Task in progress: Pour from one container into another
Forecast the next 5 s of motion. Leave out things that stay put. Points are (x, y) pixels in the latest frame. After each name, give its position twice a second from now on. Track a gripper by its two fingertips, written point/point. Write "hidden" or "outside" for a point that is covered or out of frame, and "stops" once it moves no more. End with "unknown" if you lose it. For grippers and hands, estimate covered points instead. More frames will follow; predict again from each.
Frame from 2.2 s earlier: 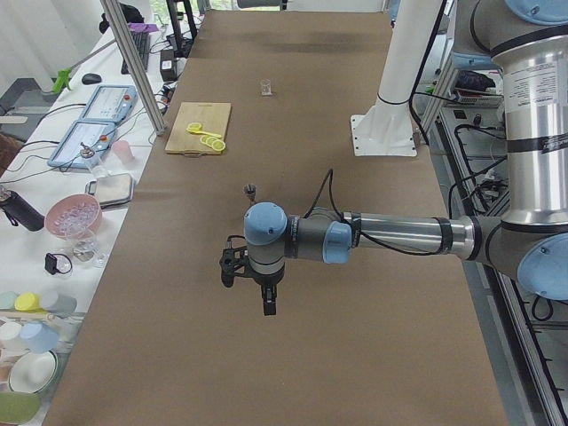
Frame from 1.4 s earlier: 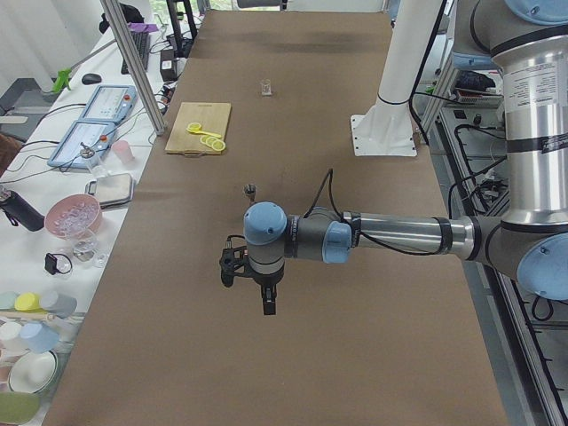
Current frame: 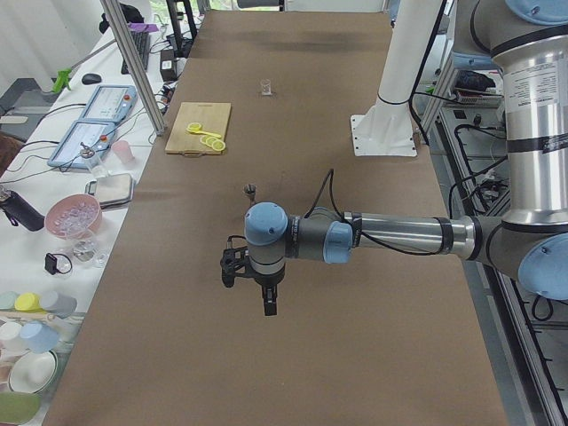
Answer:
robot's left gripper: (271, 310)/(270, 278) (270, 308)/(270, 277) (270, 308)/(269, 277) (270, 308)/(269, 277) (270, 307)/(269, 276) (270, 306)/(269, 275) (270, 307)/(269, 276) (269, 307)/(269, 275) (268, 305)/(268, 274) (261, 300)/(259, 269) (246, 285)/(243, 256)
robot's right gripper: (283, 13)/(283, 6) (280, 15)/(280, 8) (278, 20)/(275, 13) (273, 23)/(268, 18) (267, 30)/(259, 25) (262, 33)/(251, 27) (263, 41)/(250, 35) (271, 52)/(256, 47) (274, 59)/(258, 54) (282, 70)/(266, 67) (280, 72)/(263, 70)

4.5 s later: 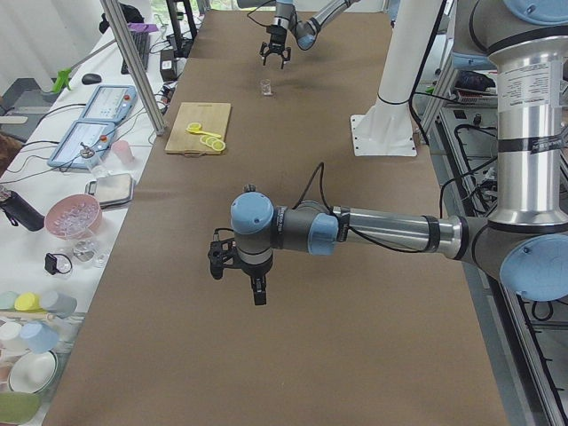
robot's left gripper: (260, 299)/(258, 269) (245, 283)/(242, 255) (237, 237)/(235, 212) (238, 202)/(238, 179) (252, 181)/(251, 160) (273, 185)/(273, 165) (273, 182)/(274, 163) (279, 182)/(278, 163) (272, 192)/(270, 172) (267, 195)/(264, 176) (266, 200)/(263, 181)
robot's right gripper: (282, 71)/(266, 67) (279, 72)/(263, 70) (279, 73)/(262, 70) (279, 72)/(263, 70) (278, 71)/(262, 69) (275, 72)/(260, 69) (278, 80)/(263, 76) (280, 85)/(265, 80) (279, 87)/(264, 82) (276, 90)/(262, 85) (274, 92)/(260, 87)

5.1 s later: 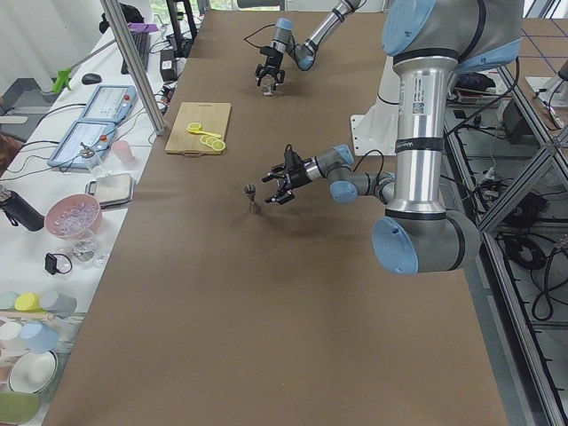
small clear glass cup: (265, 87) (265, 87) (265, 87) (265, 87) (265, 87) (265, 87) (259, 78) (255, 72) (254, 67) (253, 62) (258, 60)
robot's left gripper: (266, 201)/(263, 182) (265, 202)/(262, 183) (261, 203)/(259, 184) (259, 204)/(257, 184) (257, 208)/(255, 189) (255, 211)/(253, 192) (253, 211)/(251, 195) (249, 209)/(247, 194) stops
robot's right gripper: (274, 92)/(260, 87) (273, 93)/(259, 89) (272, 94)/(259, 90) (270, 94)/(259, 90) (269, 94)/(260, 91) (268, 94)/(260, 91) (263, 86)/(255, 83) (258, 79)/(250, 75) (257, 75)/(248, 72) (258, 70)/(248, 67) (264, 68)/(254, 64)

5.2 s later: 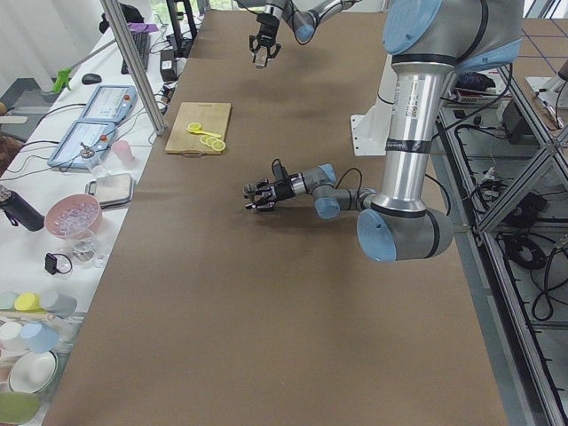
steel jigger: (251, 199) (250, 198) (246, 184) (244, 160) (245, 127) (252, 108) (262, 100) (274, 101) (286, 103) (291, 99) (294, 93)
robot's left gripper: (246, 207)/(245, 197) (245, 205)/(245, 199) (241, 191)/(240, 187) (237, 170)/(237, 166) (237, 132)/(240, 130) (247, 107)/(250, 105) (256, 102)/(260, 100) (271, 98)/(274, 96) (283, 104)/(287, 102) (289, 101)/(293, 99) (291, 94)/(295, 94)

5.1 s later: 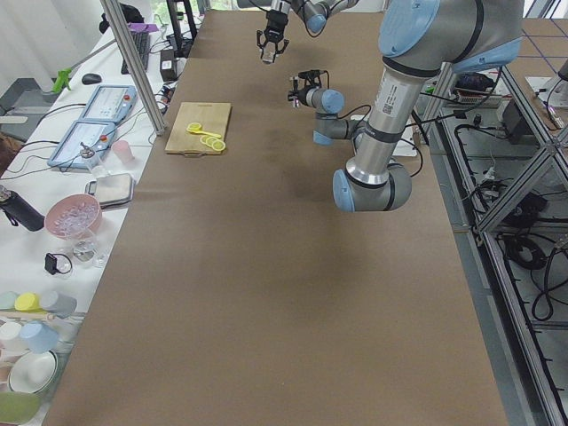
small clear glass cup: (268, 55) (280, 56) (285, 58) (288, 60) (289, 62) (289, 63) (290, 62) stops
robot's right gripper: (273, 64)/(263, 61) (286, 65)/(275, 63) (293, 67)/(282, 66) (294, 68)/(284, 67) (295, 70)/(285, 69) (296, 71)/(285, 70) (296, 68)/(285, 67) (296, 66)/(285, 64) (297, 67)/(287, 66) stops

